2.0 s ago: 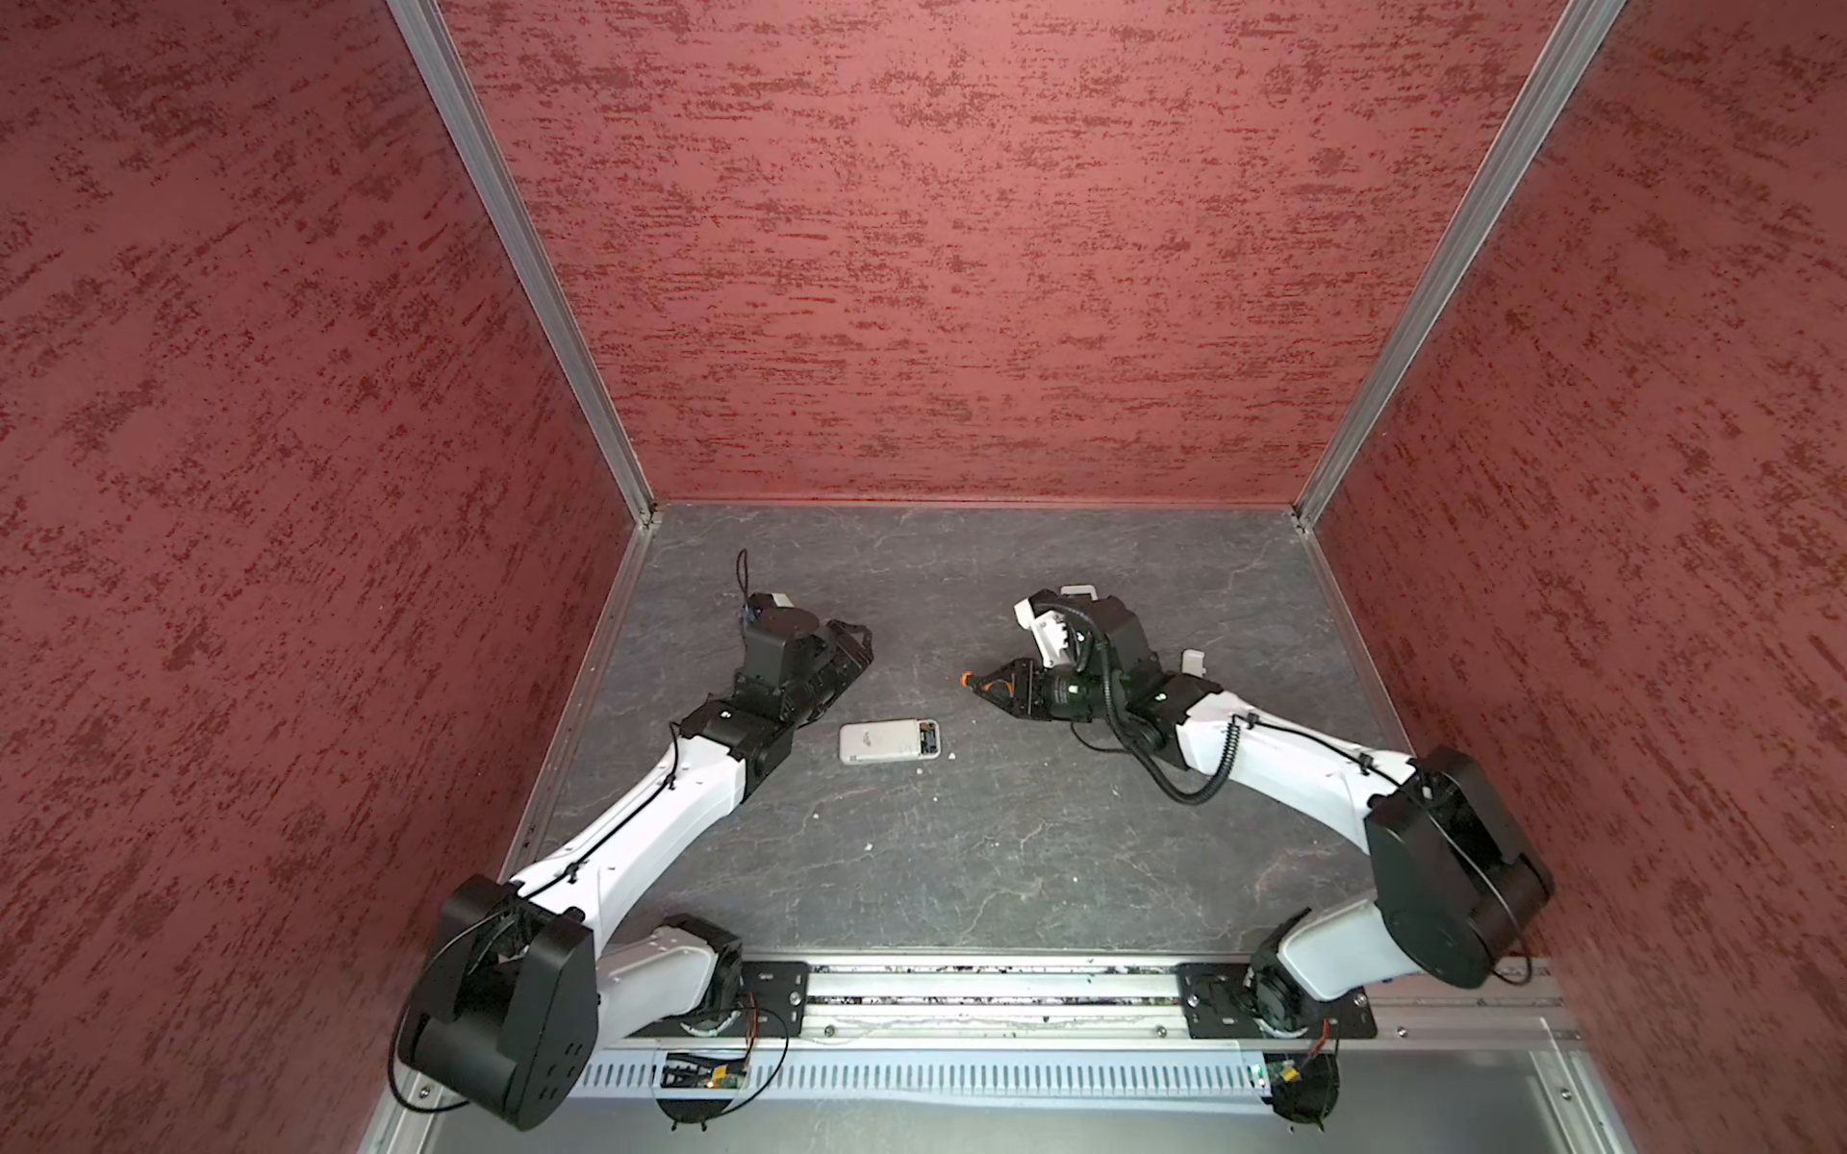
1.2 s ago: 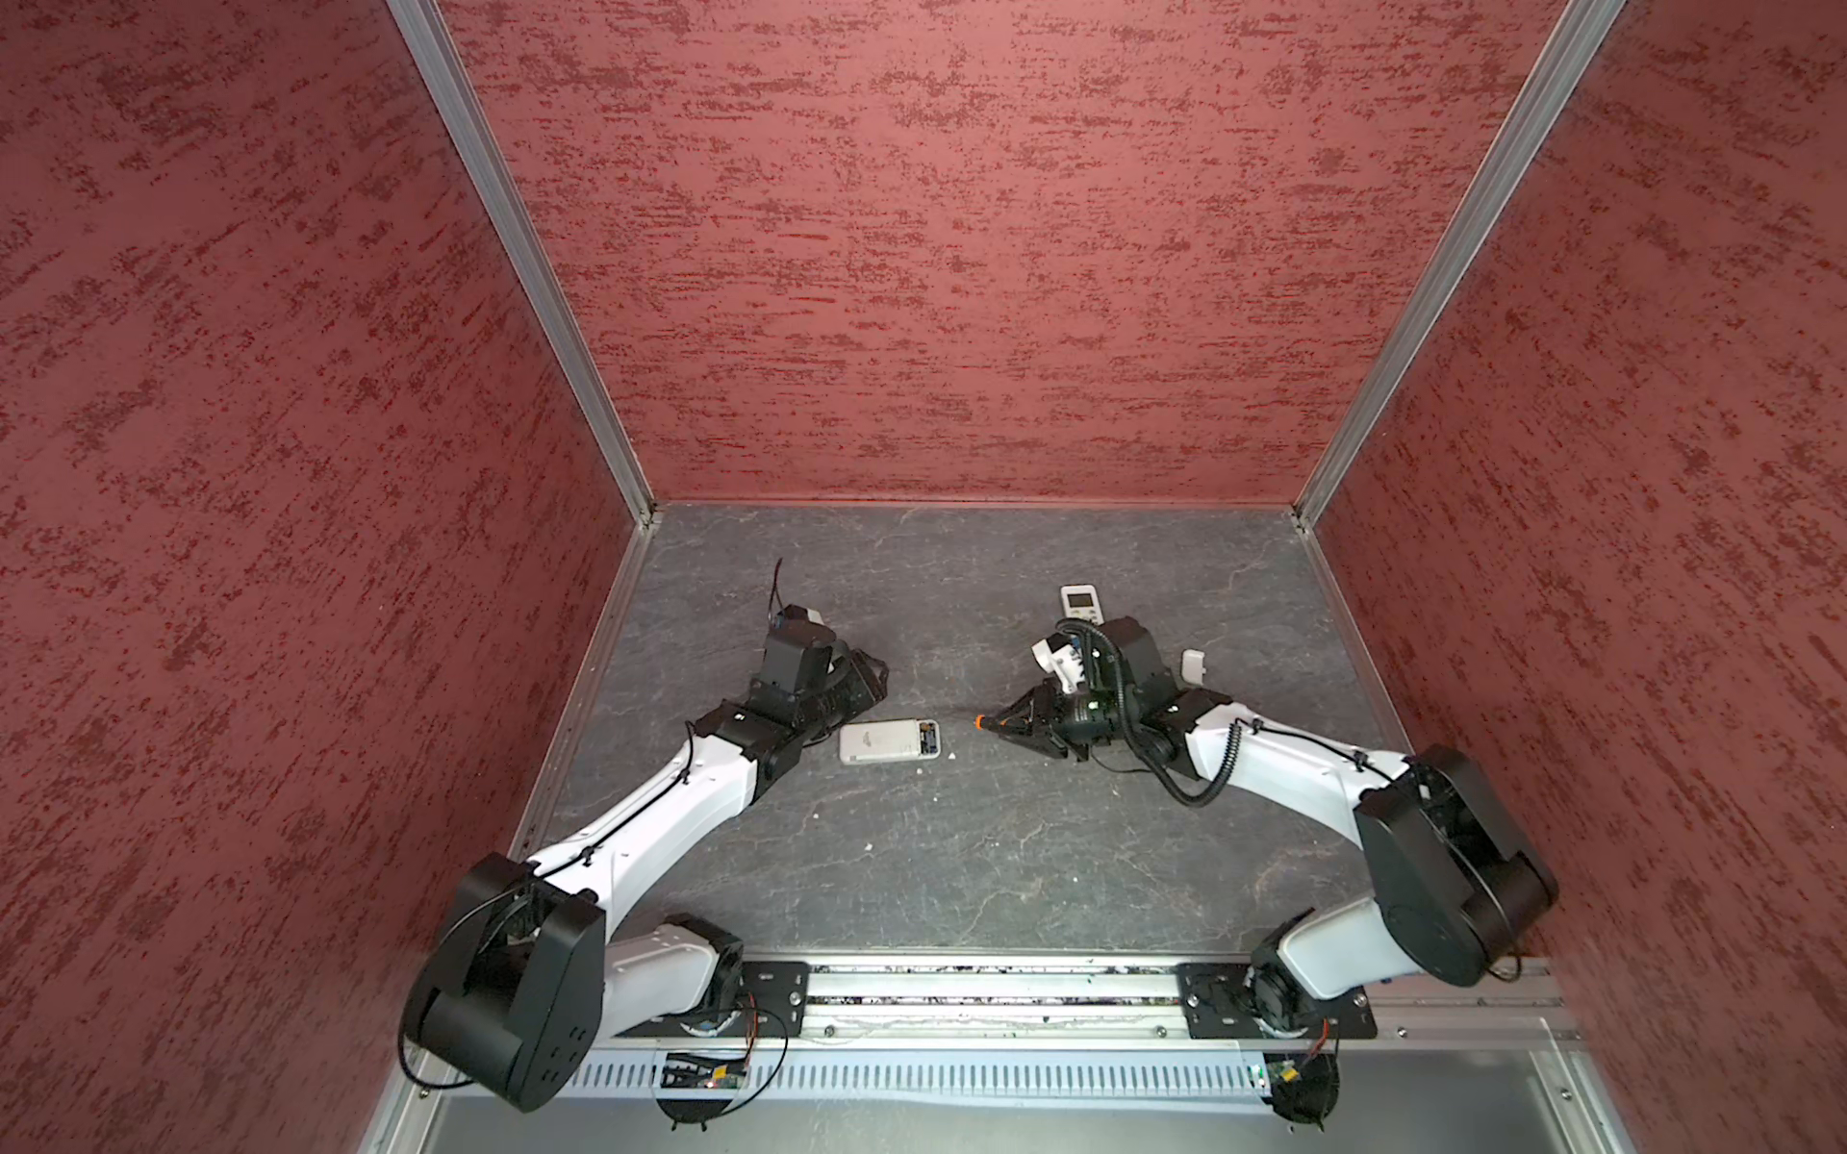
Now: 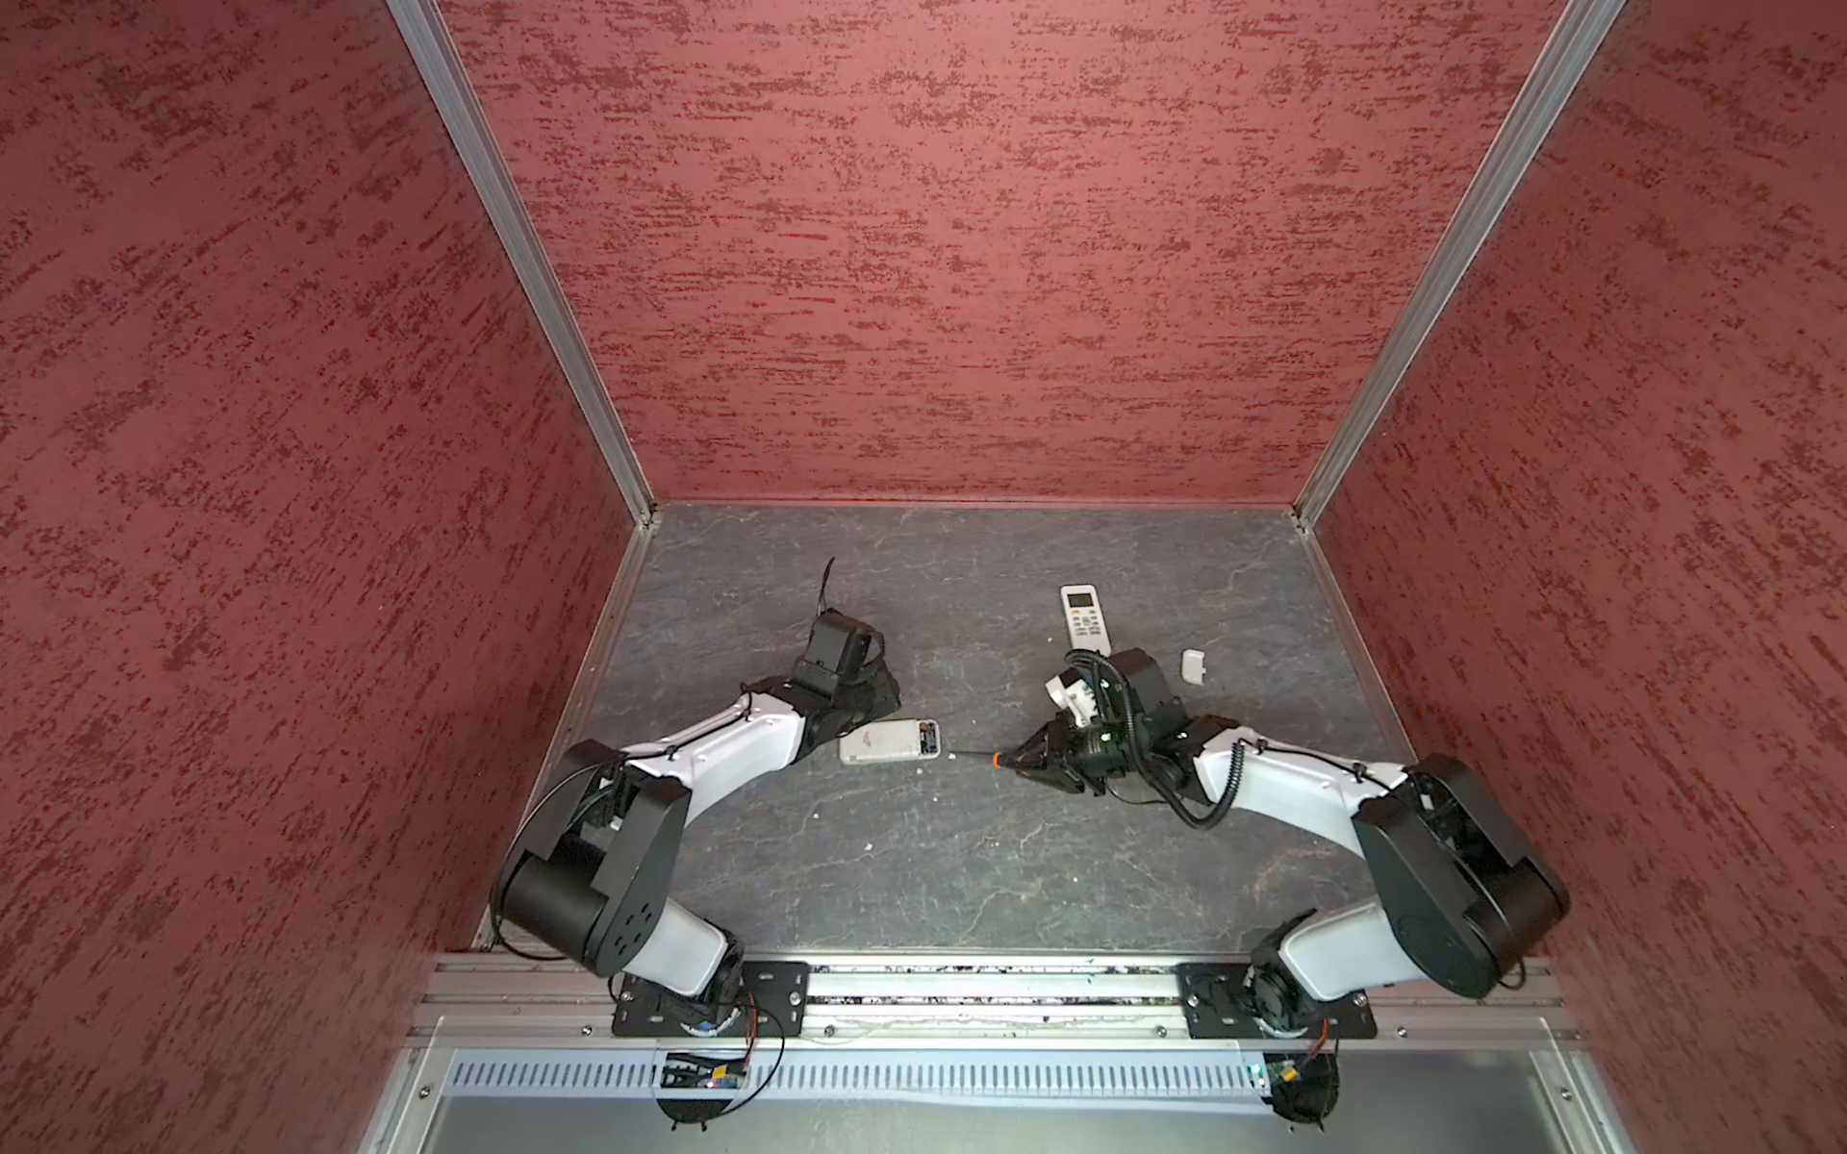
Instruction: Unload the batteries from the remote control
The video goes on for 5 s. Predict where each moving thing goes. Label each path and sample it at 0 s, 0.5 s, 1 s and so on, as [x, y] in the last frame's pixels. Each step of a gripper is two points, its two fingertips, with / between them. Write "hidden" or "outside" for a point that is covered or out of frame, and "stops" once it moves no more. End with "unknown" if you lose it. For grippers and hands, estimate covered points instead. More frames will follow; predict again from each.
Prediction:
orange and black screwdriver: [1001, 759] [989, 771] [982, 766] [983, 755] [996, 746] [996, 727] [993, 715] [990, 707] [984, 687] [993, 681] [992, 674]
robot's left gripper: [873, 695]/[896, 685] [876, 700]/[896, 692] [880, 709]/[896, 702] [881, 720]/[897, 713] [875, 753]/[893, 744] [880, 705]/[899, 695] [886, 694]/[903, 684] [892, 688]/[911, 676] [932, 683]/[955, 668] [975, 673]/[993, 660] [983, 661]/[990, 655]
robot's right gripper: [1007, 763]/[1015, 769] [992, 775]/[1000, 781] [987, 770]/[995, 776] [986, 759]/[993, 765] [999, 748]/[1007, 753] [1002, 730]/[1008, 737] [997, 718]/[1002, 725] [995, 711]/[1000, 717] [992, 690]/[995, 697] [991, 681]/[993, 687] [990, 670]/[991, 676]

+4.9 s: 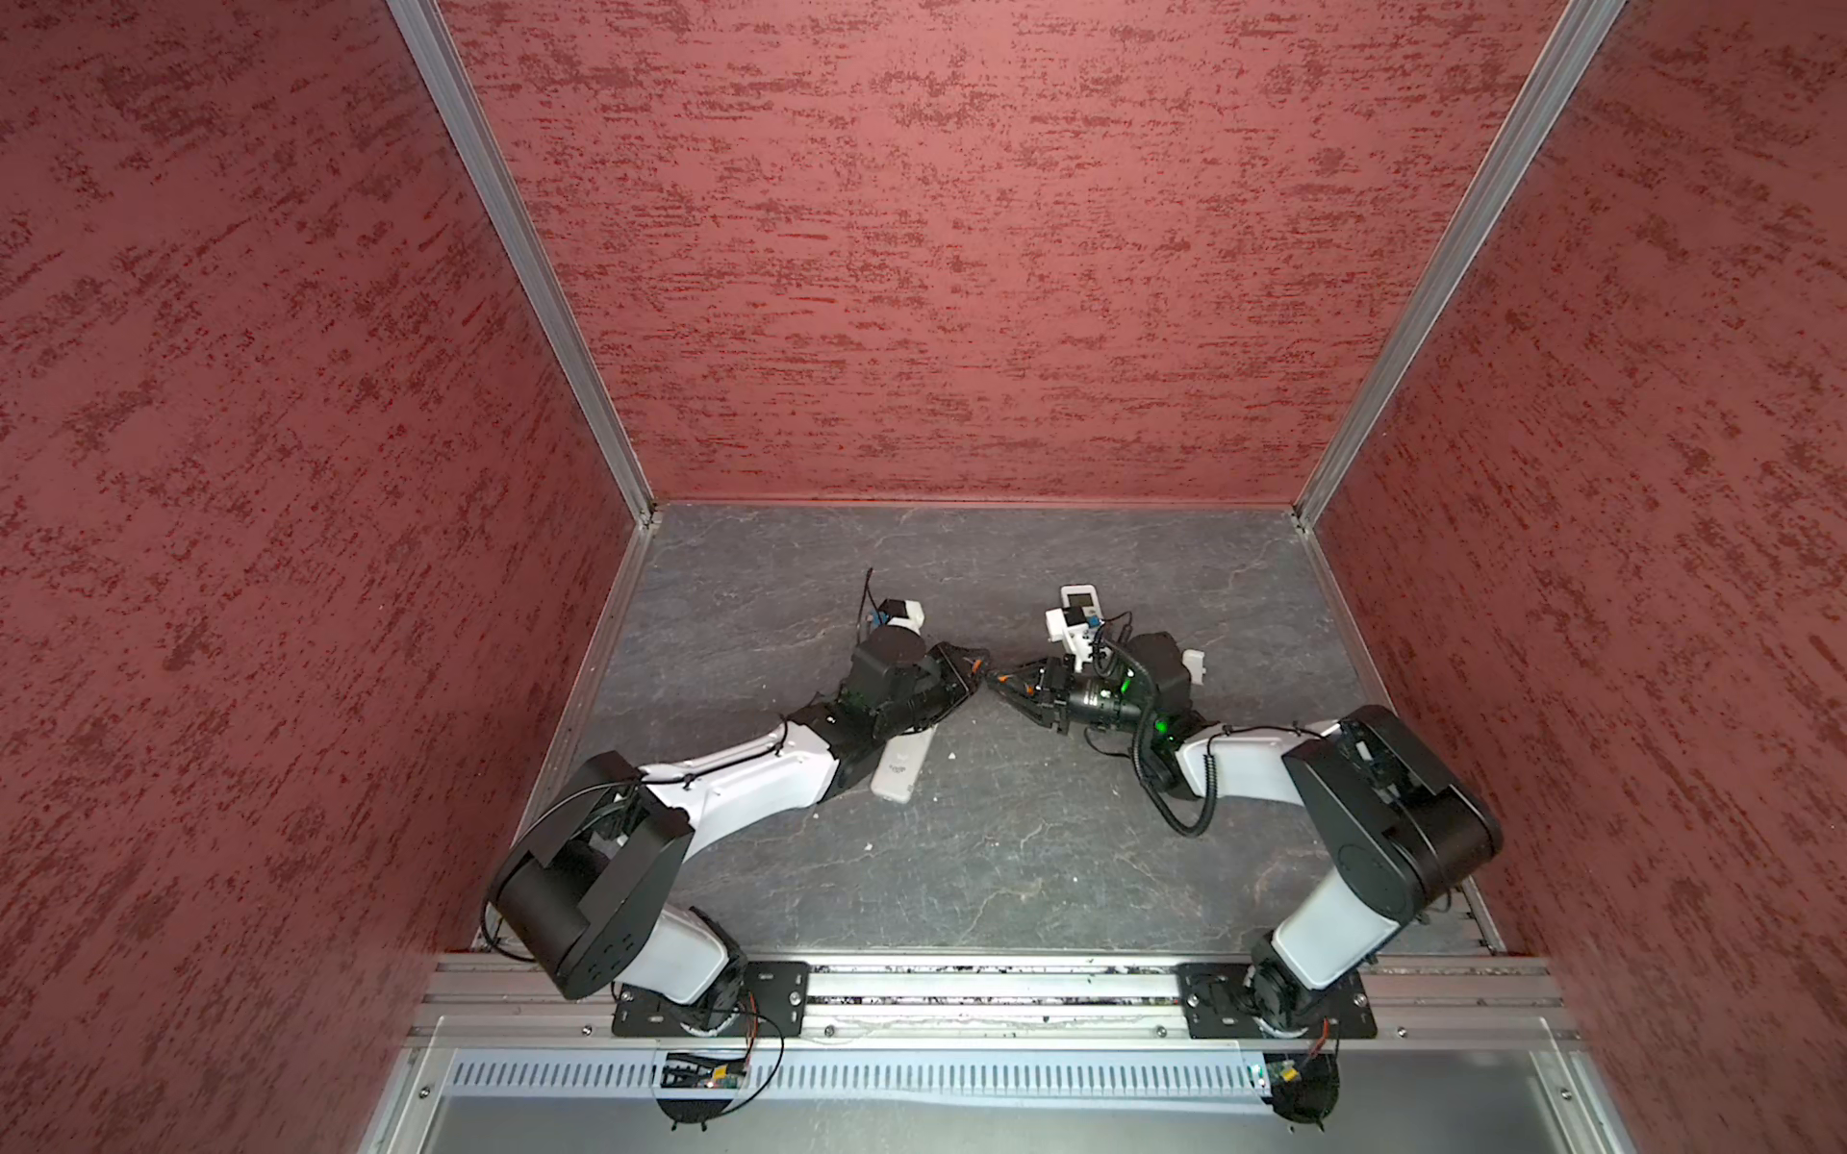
orange and black screwdriver: [993, 675] [990, 669] [998, 653] [998, 660] [1000, 662] [1005, 659] [1007, 657] [1007, 656] [1005, 657] [1018, 684] [1022, 708]
robot's left gripper: [982, 663]/[989, 658] [983, 657]/[990, 651] [984, 639]/[990, 633] [974, 643]/[979, 636] [972, 645]/[977, 637] [983, 640]/[987, 633] [992, 642]/[996, 635] [996, 639]/[1000, 631] [986, 647]/[996, 631] [891, 663]/[911, 641] [871, 695]/[898, 678]
robot's right gripper: [990, 672]/[991, 679] [991, 665]/[994, 674] [999, 648]/[1012, 657] [1003, 659]/[1018, 660] [1004, 655]/[1018, 652] [993, 650]/[1006, 647] [990, 650]/[999, 649] [991, 650]/[996, 649] [994, 651]/[999, 651] [1021, 687]/[1028, 688] [1022, 715]/[1029, 721]

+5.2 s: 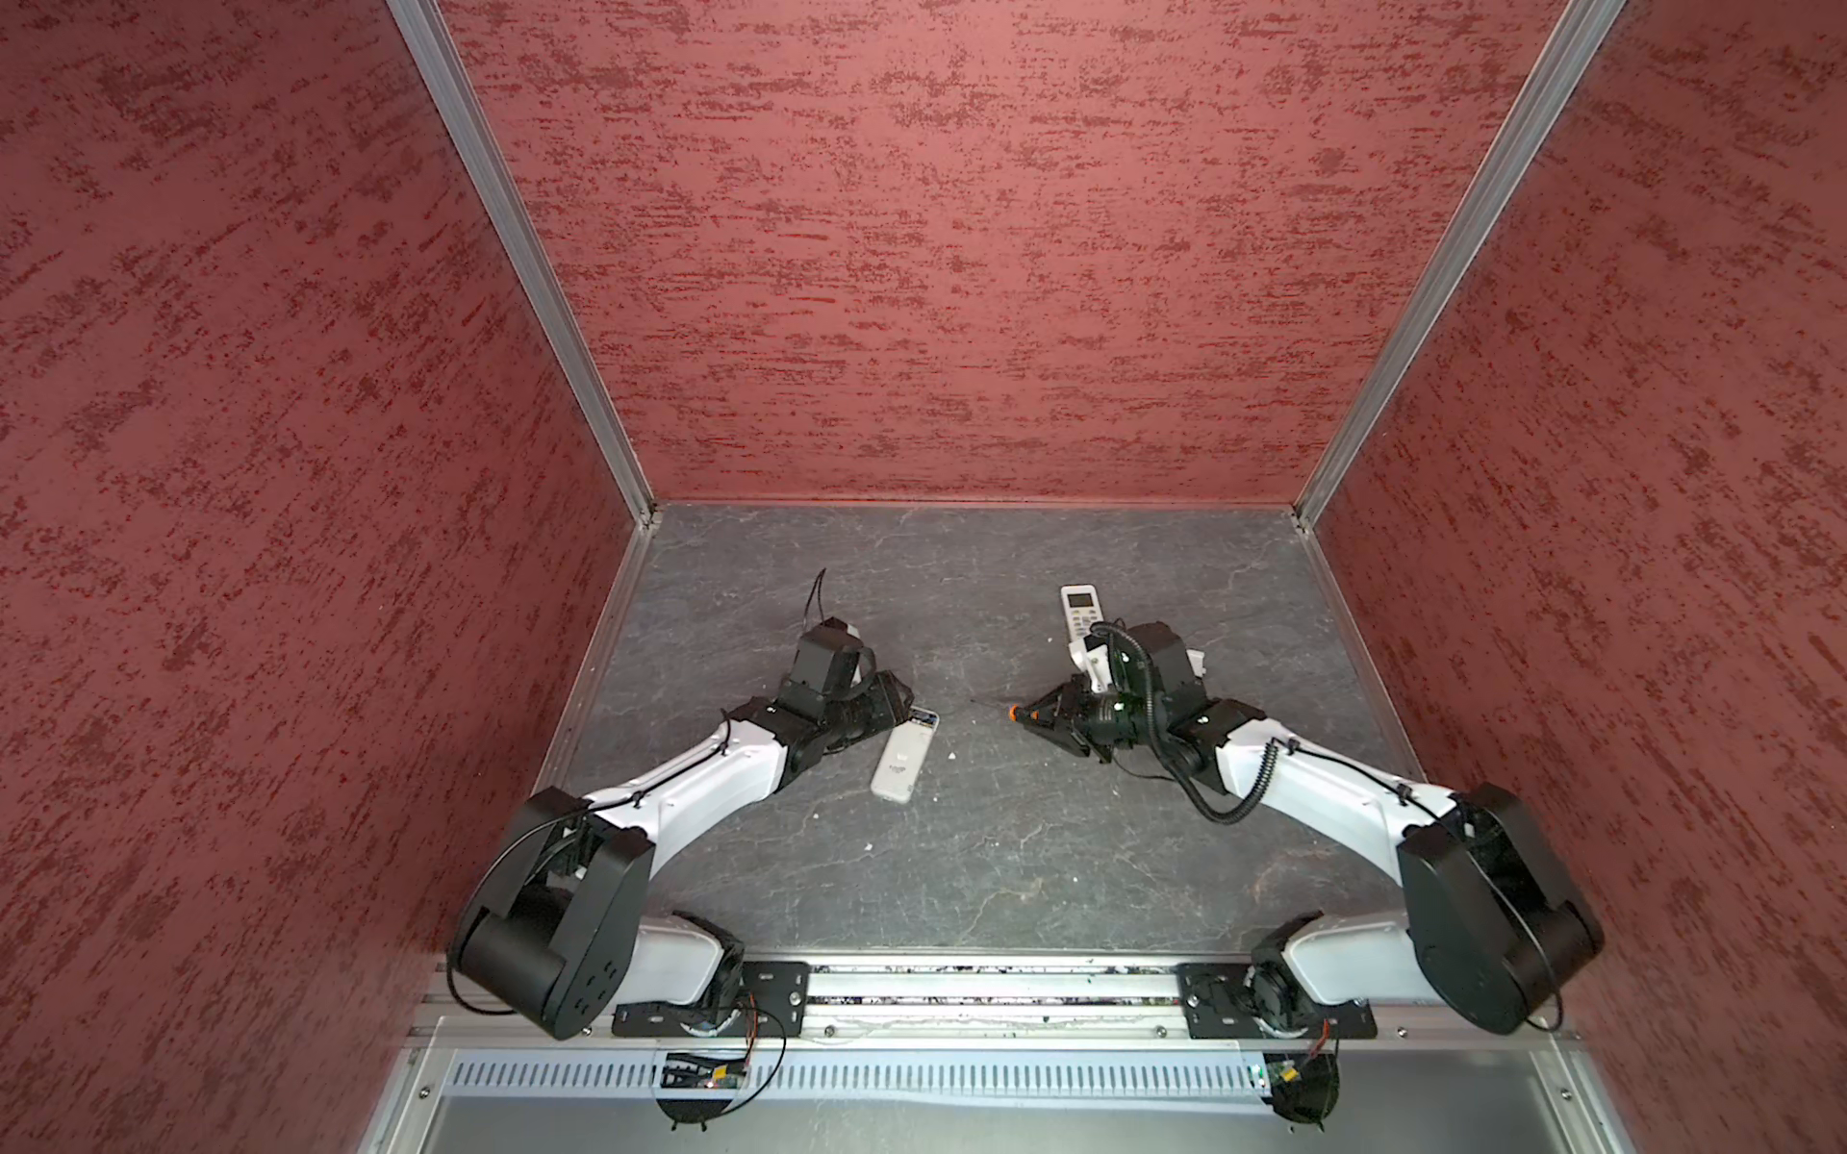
robot's left gripper: [878, 706]/[909, 694] [881, 728]/[919, 721] [889, 741]/[929, 738] [894, 751]/[932, 756] [910, 750]/[943, 759] stops

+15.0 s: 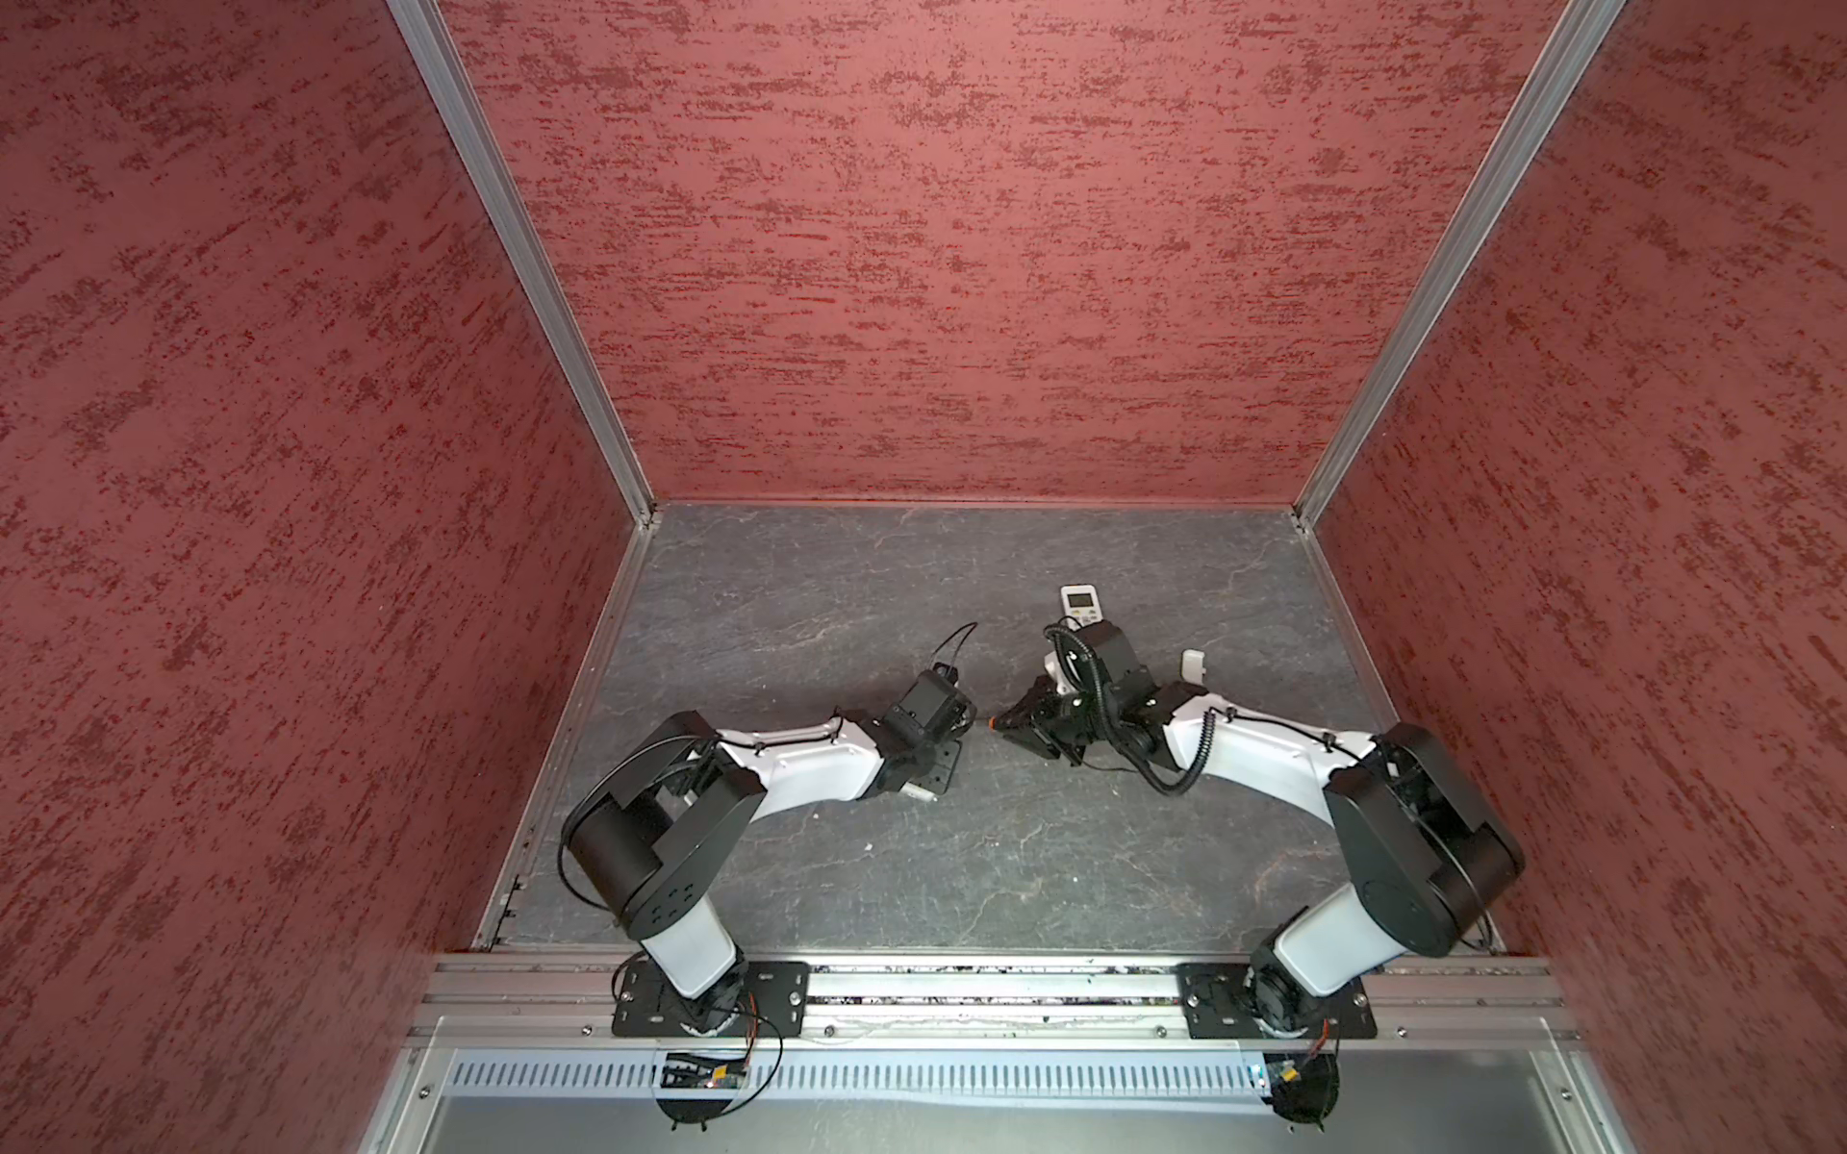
orange and black screwdriver: [998, 721] [998, 719] [998, 716] [994, 706] [993, 694] [1007, 692] [1007, 684] [1008, 696] [1010, 710] stops
robot's left gripper: [916, 748]/[948, 762] [916, 748]/[948, 762] [916, 748]/[948, 762] [916, 748]/[948, 762] [916, 748]/[949, 763] [909, 751]/[954, 771] [889, 769]/[939, 781] [872, 769]/[923, 776] [854, 768]/[904, 770] [846, 765]/[897, 762] [847, 747]/[886, 738]
robot's right gripper: [993, 726]/[1001, 734] [993, 726]/[1001, 733] [993, 723]/[1001, 731] [987, 703]/[995, 710] [985, 698]/[993, 705] [1005, 695]/[1013, 702] [1007, 687]/[1014, 693] [1015, 704]/[1023, 709] [1017, 715]/[1024, 719] stops

